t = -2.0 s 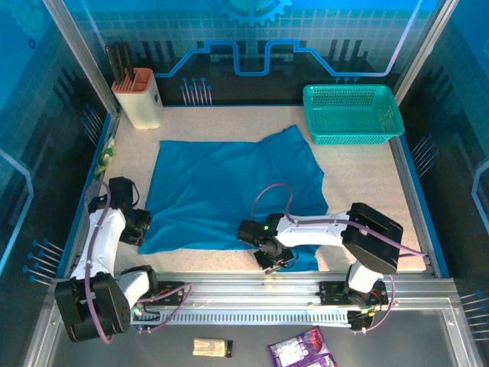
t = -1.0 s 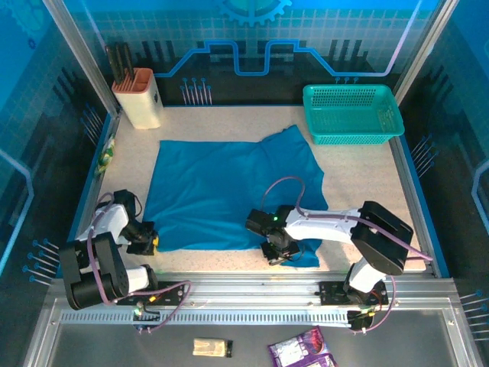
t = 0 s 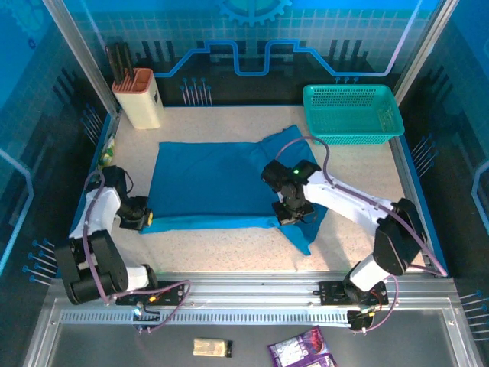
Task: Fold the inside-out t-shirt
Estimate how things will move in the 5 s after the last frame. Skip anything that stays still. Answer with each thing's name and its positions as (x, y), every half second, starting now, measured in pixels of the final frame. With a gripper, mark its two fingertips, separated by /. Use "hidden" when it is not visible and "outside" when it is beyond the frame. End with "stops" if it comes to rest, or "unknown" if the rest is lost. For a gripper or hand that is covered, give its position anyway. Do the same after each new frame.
robot's left gripper: (150, 221)/(150, 221) (159, 206)/(160, 204) (158, 198)/(162, 193) (178, 199)/(182, 193) (184, 196)/(189, 191) (184, 196)/(189, 191) (187, 196)/(191, 191) (185, 202)/(189, 199) (179, 208)/(183, 206) (176, 210)/(180, 208) (176, 214)/(179, 212)
robot's right gripper: (290, 221)/(290, 221) (288, 212)/(289, 212) (282, 210)/(292, 206) (296, 234)/(310, 231) (298, 246)/(311, 247) (301, 243)/(306, 244) (305, 221)/(305, 221) (305, 190)/(305, 190) (305, 175)/(306, 175) (300, 170)/(300, 170) (305, 175)/(314, 175)

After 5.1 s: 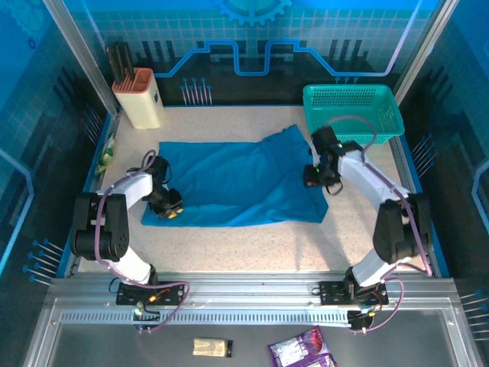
blue t-shirt: (240, 180) (240, 180) (239, 179) (239, 180) (239, 180) (241, 182) (245, 187) (246, 187) (248, 188) stops
robot's left gripper: (176, 214)/(179, 212) (176, 215)/(179, 213) (175, 215)/(179, 213) (175, 215)/(179, 213) (175, 215)/(178, 213) (168, 220)/(172, 218) (170, 219)/(174, 216) (175, 208)/(179, 205) (174, 218)/(177, 215) (184, 195)/(188, 192) (193, 198)/(196, 195)
robot's right gripper: (308, 183)/(318, 183) (311, 209)/(316, 210) (318, 197)/(321, 197) (327, 210)/(334, 213) (323, 216)/(328, 219) (328, 219)/(328, 219) (334, 227)/(335, 228) (310, 206)/(317, 210) (320, 212)/(329, 220) (297, 186)/(307, 188) (276, 191)/(287, 190)

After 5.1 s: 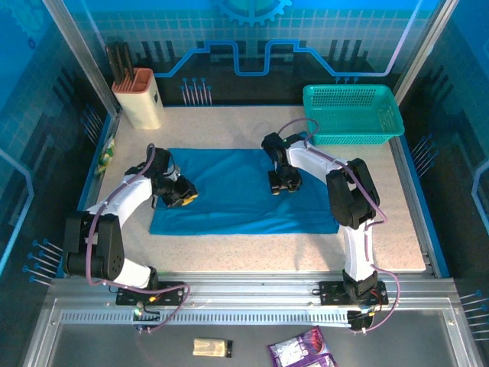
robot's right gripper: (278, 193)/(289, 191) (293, 203)/(302, 201) (310, 215)/(320, 214) (289, 190)/(299, 190) (300, 196)/(300, 196) (311, 211)/(320, 212) (303, 205)/(313, 204) (305, 207)/(306, 207) (302, 188)/(303, 188) (298, 205)/(307, 204) (312, 212)/(321, 211)

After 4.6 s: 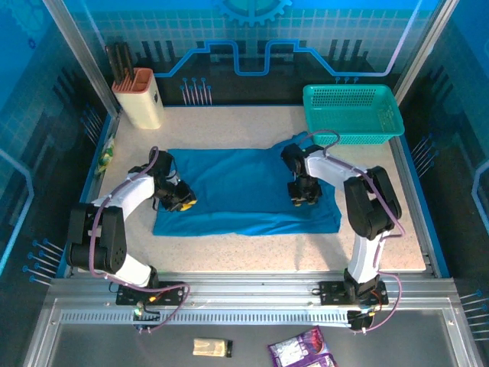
robot's left gripper: (191, 205)/(194, 202) (191, 205)/(194, 202) (191, 205)/(194, 202) (184, 204)/(189, 201) (170, 208)/(175, 206) (157, 209)/(163, 207) (163, 208)/(163, 208) (155, 210)/(155, 210) (166, 201)/(167, 200) (177, 208)/(178, 208) (182, 207)/(183, 207)
robot's right gripper: (300, 205)/(308, 204) (313, 214)/(321, 213) (310, 192)/(310, 192) (297, 179)/(306, 180) (301, 201)/(314, 204) (307, 214)/(324, 220) (311, 216)/(328, 223) (315, 215)/(331, 223) (302, 199)/(310, 203) (281, 195)/(282, 196) (298, 192)/(305, 197)

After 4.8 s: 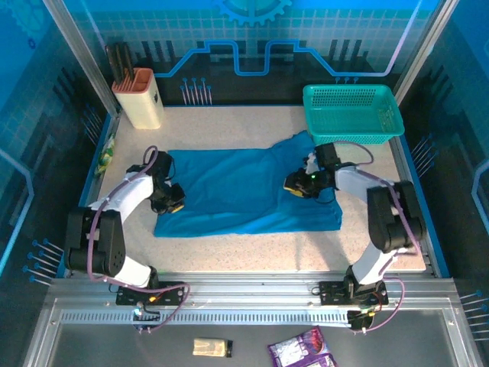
blue t-shirt: (252, 189) (250, 193) (248, 197) (247, 199) (247, 199) (247, 199) (244, 198) (242, 199) (242, 202) (241, 204) (241, 208)
robot's left gripper: (179, 208)/(180, 207) (180, 214)/(181, 214) (171, 217)/(172, 216) (160, 168)/(165, 164) (163, 158)/(169, 155) (165, 157)/(165, 157) (159, 160)/(159, 160) (159, 160)/(159, 160) (156, 156)/(156, 156) (151, 173)/(151, 173) (146, 196)/(147, 196)
robot's right gripper: (285, 187)/(291, 191) (304, 212)/(313, 218) (302, 221)/(312, 227) (301, 179)/(312, 183) (302, 163)/(313, 167) (303, 162)/(314, 164) (291, 141)/(303, 142) (293, 143)/(301, 142) (297, 137)/(298, 137) (310, 157)/(310, 157) (318, 187)/(318, 187)

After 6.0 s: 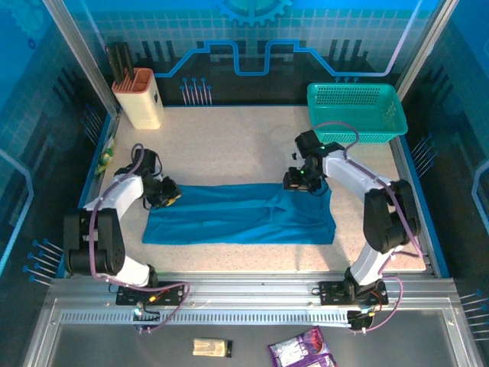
blue t-shirt: (241, 214) (241, 214) (241, 214) (241, 214) (241, 214) (241, 214) (241, 214) (240, 215) (246, 215) (254, 214) (260, 214)
robot's left gripper: (174, 199)/(179, 196) (181, 202)/(185, 199) (239, 184)/(244, 183) (281, 201)/(286, 201) (282, 219)/(288, 221) (278, 218)/(278, 218) (269, 228)/(270, 229) (255, 209)/(262, 209) (190, 194)/(197, 191) (175, 203)/(182, 200) (171, 207)/(173, 206)
robot's right gripper: (288, 188)/(299, 189) (282, 192)/(283, 192) (287, 210)/(301, 210) (309, 198)/(321, 201) (315, 198)/(315, 198) (317, 204)/(317, 205) (314, 227)/(324, 229) (292, 215)/(303, 217) (310, 212)/(321, 215) (300, 194)/(311, 196) (288, 195)/(299, 196)

